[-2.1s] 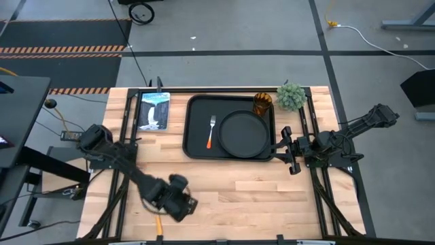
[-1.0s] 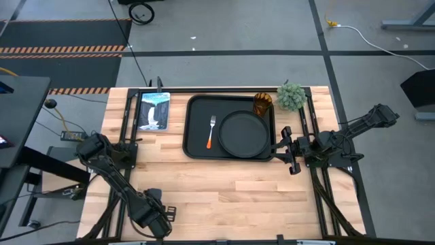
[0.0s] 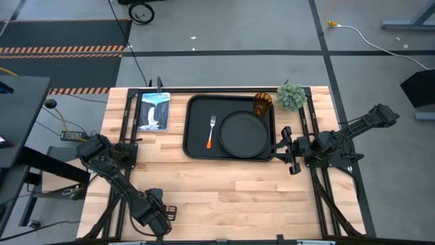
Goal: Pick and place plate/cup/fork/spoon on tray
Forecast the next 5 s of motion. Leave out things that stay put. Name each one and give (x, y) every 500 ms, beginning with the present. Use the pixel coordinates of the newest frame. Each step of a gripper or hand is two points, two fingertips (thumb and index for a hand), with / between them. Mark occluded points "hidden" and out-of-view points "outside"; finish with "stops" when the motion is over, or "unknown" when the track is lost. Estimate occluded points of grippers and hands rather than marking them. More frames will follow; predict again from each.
robot's left gripper: (157, 212)/(161, 213) (158, 210)/(160, 211) (157, 204)/(159, 205) (175, 179)/(177, 179) (199, 143)/(201, 143) (201, 128)/(203, 128) (199, 130)/(203, 130) (204, 129)/(208, 133) (231, 137)/(233, 142) (243, 140)/(244, 146) (227, 146)/(229, 152)

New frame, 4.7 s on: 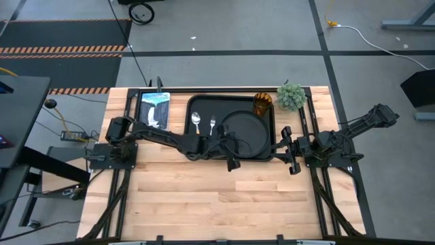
robot's left gripper: (241, 139)/(243, 145) (217, 149)/(219, 156) (193, 146)/(194, 153) (179, 144)/(180, 150) (175, 147)/(174, 153) (173, 144)/(173, 150) stops
robot's right gripper: (270, 154)/(269, 148) (270, 154)/(269, 148) (270, 154)/(269, 148) (270, 154)/(269, 148) (270, 154)/(269, 148) (270, 154)/(269, 148) (270, 154)/(269, 148) (270, 154)/(269, 148) (271, 154)/(269, 148) (268, 143)/(268, 138) (269, 129)/(270, 125)

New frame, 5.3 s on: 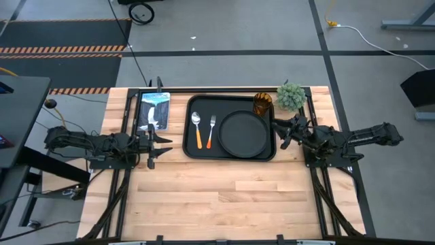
robot's right gripper: (272, 123)/(274, 120) (278, 113)/(281, 111) (282, 108)/(286, 106) stops

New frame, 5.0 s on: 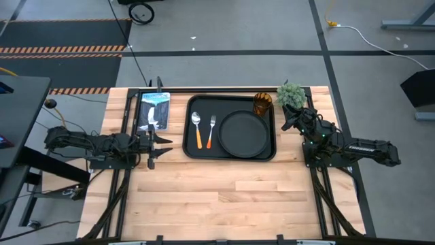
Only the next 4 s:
human hand: outside outside outside outside outside (12, 232)/(4, 224) (16, 209)/(7, 203) outside outside

